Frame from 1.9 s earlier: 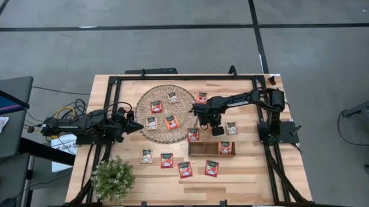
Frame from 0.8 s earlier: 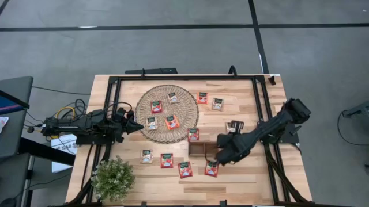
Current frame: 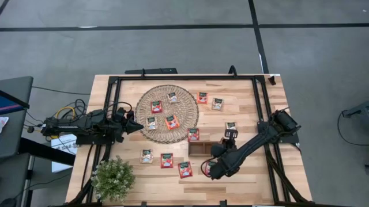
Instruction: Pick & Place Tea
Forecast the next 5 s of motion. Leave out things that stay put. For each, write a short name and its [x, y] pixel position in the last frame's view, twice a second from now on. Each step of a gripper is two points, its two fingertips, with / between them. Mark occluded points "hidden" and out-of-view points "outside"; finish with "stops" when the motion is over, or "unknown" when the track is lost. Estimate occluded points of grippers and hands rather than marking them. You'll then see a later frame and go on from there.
robot's right gripper: [226, 140]/[226, 140] [227, 142]/[227, 142] [229, 142]/[229, 142] [229, 141]/[229, 141] [229, 141]/[229, 141] [229, 141]/[229, 137] [222, 124]/[223, 123] [209, 103]/[209, 102] [206, 93]/[206, 88] [202, 94]/[201, 89] [202, 94]/[202, 89]

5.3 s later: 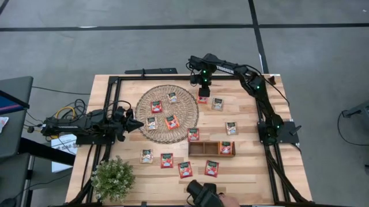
orange tea bag: [202, 98] [202, 98] [202, 97] [202, 96] [203, 96] [204, 95] [204, 95] [204, 95] [205, 93] [205, 91] hidden
robot's right gripper: [203, 96]/[203, 91] [202, 99]/[203, 94] [203, 96]/[204, 94] [205, 94]/[205, 94] [207, 94]/[207, 94] [203, 89]/[203, 89] [203, 89]/[204, 87] [205, 96]/[207, 90] [207, 94]/[208, 93] [207, 89]/[207, 89] [206, 97]/[206, 96]

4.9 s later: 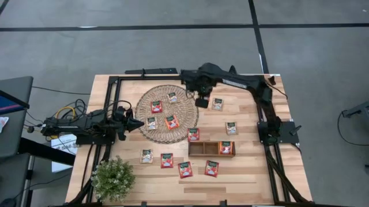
robot's right gripper: [205, 93]/[205, 93] [226, 122]/[226, 122] [228, 135]/[228, 135] [227, 141]/[227, 141] [228, 143]/[228, 143] [229, 142]/[229, 142] [229, 143]/[229, 142] [230, 144]/[230, 139] [230, 141]/[230, 139] [228, 132]/[228, 132] [230, 134]/[230, 134]

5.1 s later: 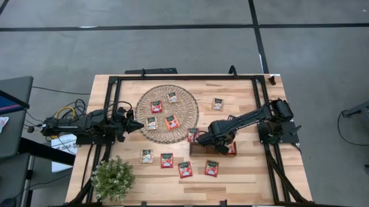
robot's right gripper: [232, 135]/[232, 135] [238, 142]/[238, 142] [240, 145]/[240, 145] [235, 134]/[235, 134] [235, 137]/[235, 137] [236, 138]/[236, 138] [231, 132]/[231, 132] [233, 136]/[233, 136] [231, 143]/[231, 143] [232, 149]/[232, 149] [229, 150]/[229, 150]

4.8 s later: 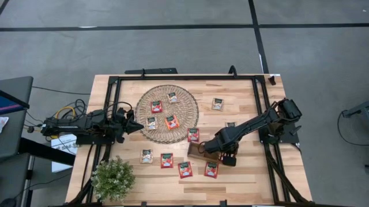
robot's right gripper: [233, 150]/[233, 150] [226, 152]/[226, 152] [224, 158]/[224, 158] [227, 159]/[227, 159] [226, 154]/[226, 154] [229, 151]/[229, 151] [227, 150]/[227, 150] [222, 146]/[222, 146] [199, 130]/[199, 129] [222, 120]/[222, 115] [232, 123]/[232, 118]

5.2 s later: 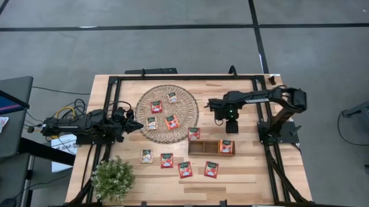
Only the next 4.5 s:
robot's right gripper: [232, 125]/[231, 120] [233, 125]/[233, 121] [231, 125]/[231, 121] [232, 126]/[231, 122] [231, 123]/[231, 123] [232, 115]/[232, 115] [217, 129]/[217, 129] [211, 141]/[211, 141] stops

